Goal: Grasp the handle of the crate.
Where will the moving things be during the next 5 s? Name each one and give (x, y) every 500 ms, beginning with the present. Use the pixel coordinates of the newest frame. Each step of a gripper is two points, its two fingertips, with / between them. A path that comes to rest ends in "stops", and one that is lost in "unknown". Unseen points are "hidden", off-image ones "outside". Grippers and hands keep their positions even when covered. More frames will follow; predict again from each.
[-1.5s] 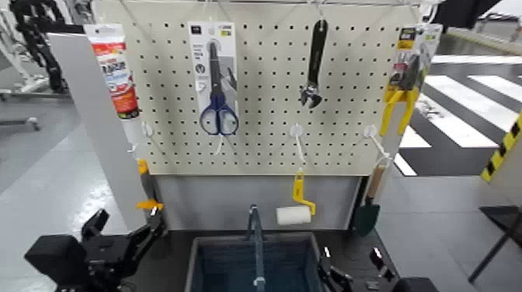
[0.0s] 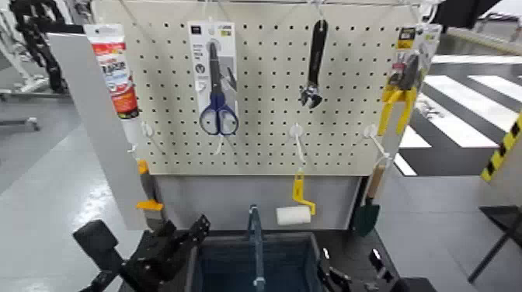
blue-grey crate with handle: (255, 268) (255, 268) (255, 268) (255, 268) (255, 268) (255, 268) (256, 268) (258, 270) (263, 273) (270, 275) (273, 276)
left gripper: (170, 223)/(204, 217) (187, 232)/(217, 220) (205, 240)/(232, 223) (223, 244)/(244, 223) (237, 247)/(255, 222) (247, 250)/(262, 224) (255, 253)/(271, 233) (261, 257)/(275, 238) (269, 259)/(281, 243) (280, 260)/(288, 248) (284, 261)/(291, 249)

